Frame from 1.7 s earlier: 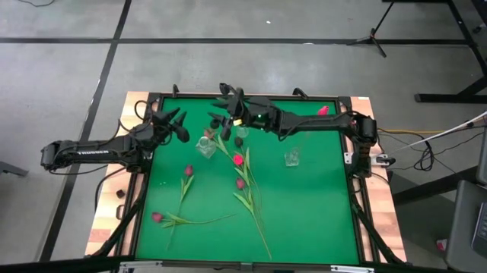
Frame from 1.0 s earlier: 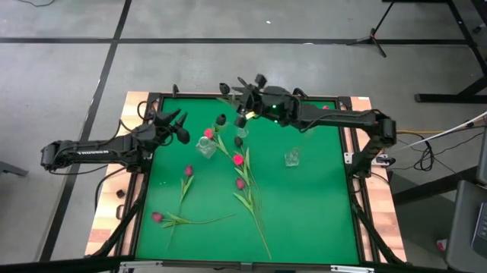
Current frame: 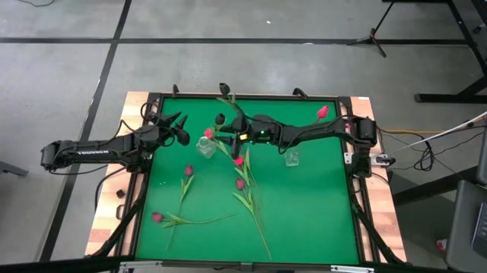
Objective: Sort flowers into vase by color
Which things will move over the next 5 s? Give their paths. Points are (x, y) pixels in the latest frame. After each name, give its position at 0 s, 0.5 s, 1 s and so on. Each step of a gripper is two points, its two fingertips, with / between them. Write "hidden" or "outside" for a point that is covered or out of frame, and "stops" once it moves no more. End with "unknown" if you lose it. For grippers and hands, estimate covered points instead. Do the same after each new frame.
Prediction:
robot's left gripper: (182, 113)/(187, 116) (182, 113)/(187, 116) (182, 113)/(187, 116) (180, 111)/(185, 115) (177, 110)/(183, 113) (177, 110)/(183, 113) (176, 109)/(182, 112) (176, 111)/(182, 114) (198, 126)/(201, 131) (204, 132)/(206, 137) (202, 121)/(204, 125)
robot's right gripper: (214, 137)/(216, 130) (204, 130)/(206, 122) (201, 120)/(203, 112) (189, 121)/(190, 113) (187, 116)/(188, 108) (186, 114)/(187, 105) (186, 113)/(191, 96) (201, 96)/(206, 76) (239, 80)/(245, 57) (243, 86)/(248, 64) (273, 104)/(273, 80)

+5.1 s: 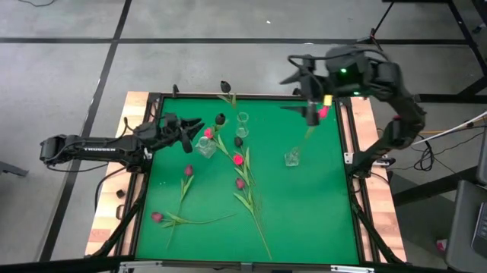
black tulip: (214, 132) (214, 132) (214, 132) (214, 132) (214, 132) (214, 131) (213, 129) (211, 125) (208, 121) (204, 120) (200, 121)
robot's left gripper: (202, 120)/(204, 124) (200, 116)/(202, 119) (199, 114)/(201, 118) (199, 114)/(201, 118) (207, 123)/(210, 131) (208, 130)/(211, 139) (208, 132)/(211, 142) (212, 132)/(215, 140) (212, 131)/(213, 133) (205, 123)/(205, 123) (205, 129)/(205, 129)
robot's right gripper: (283, 108)/(282, 85) (328, 125)/(324, 102) (334, 134)/(332, 112) (327, 140)/(326, 121) (322, 142)/(322, 123) stops

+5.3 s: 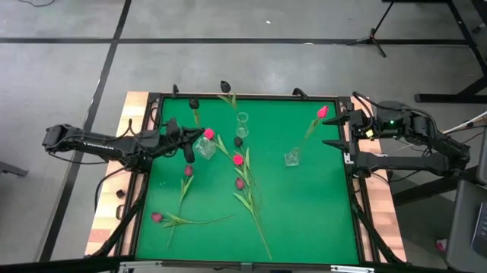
black tulip: (198, 121) (192, 124) (189, 125) (193, 124) (198, 121) (197, 116) (196, 111) stops
robot's left gripper: (205, 130)/(205, 130) (198, 130)/(198, 130) (200, 133)/(201, 135) (201, 129)/(204, 136) (201, 129)/(206, 136) (199, 125)/(204, 132) (194, 123)/(199, 130) (189, 120)/(194, 126) (194, 130)/(197, 136) (196, 135)/(197, 141) (196, 135)/(197, 142)
robot's right gripper: (321, 142)/(322, 124) (321, 142)/(322, 124) (316, 142)/(316, 125) (316, 142)/(316, 124) (316, 142)/(316, 124) (316, 141)/(316, 124) (316, 141)/(316, 124) (311, 140)/(312, 123) (287, 140)/(287, 123) (257, 152)/(263, 135) (245, 156)/(257, 145)

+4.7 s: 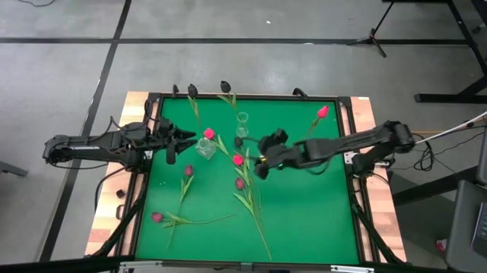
black tulip: (248, 168) (248, 168) (248, 168) (248, 168) (246, 166) (243, 163) (240, 161) (239, 149) (239, 138) (240, 134) (240, 131)
robot's right gripper: (250, 156)/(259, 142) (242, 156)/(254, 146) (241, 159)/(252, 149) (243, 159)/(251, 152) (243, 157)/(244, 156) (234, 154)/(234, 154) (233, 153)/(234, 152) (235, 141)/(235, 141) (236, 135)/(237, 135) (237, 132)/(237, 131) (238, 128)/(239, 127)

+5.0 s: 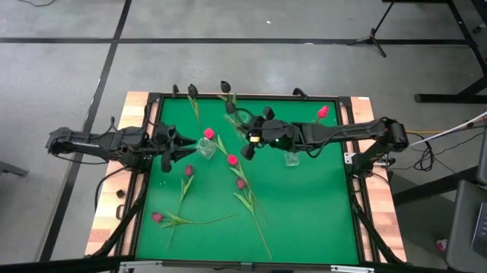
black tulip: (240, 131) (235, 134) (237, 146) (259, 141) (266, 145) (259, 151) (255, 154) (253, 155) stops
robot's left gripper: (197, 143)/(196, 150) (197, 148)/(194, 156) (207, 157)/(205, 166) (208, 156)/(205, 166) (224, 152)/(223, 162) (246, 163)/(244, 173) (252, 169)/(250, 179) (252, 169)/(250, 179) (252, 171)/(250, 180) (252, 171)/(250, 180) (256, 174)/(254, 184)
robot's right gripper: (238, 128)/(239, 127) (234, 132)/(234, 131) (237, 144)/(237, 143) (268, 140)/(267, 140) (270, 146)/(270, 146) (264, 152)/(264, 152) (258, 155)/(258, 155) stops

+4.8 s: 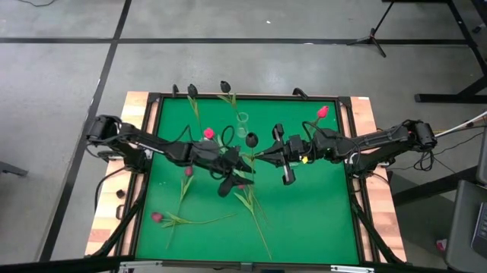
black tulip: (252, 157) (252, 158) (251, 159) (251, 159) (250, 160) (250, 158) (250, 155) (242, 146) (222, 129) (211, 117) (222, 121)
robot's left gripper: (255, 174)/(253, 183) (256, 174)/(254, 184) (255, 174)/(253, 183) (255, 173)/(254, 180) (255, 174)/(255, 178) (255, 176)/(255, 176) (256, 176)/(256, 176) (257, 168)/(257, 168) (239, 145)/(239, 145) (234, 118)/(234, 118) (234, 112)/(234, 113)
robot's right gripper: (255, 156)/(255, 156) (255, 157)/(255, 157) (255, 158)/(255, 158) (255, 158)/(255, 158) (254, 158)/(254, 158) (254, 160)/(254, 159) (254, 163)/(253, 156) (268, 158)/(266, 143) (286, 152)/(285, 137) (287, 147)/(288, 132) (289, 147)/(289, 132)

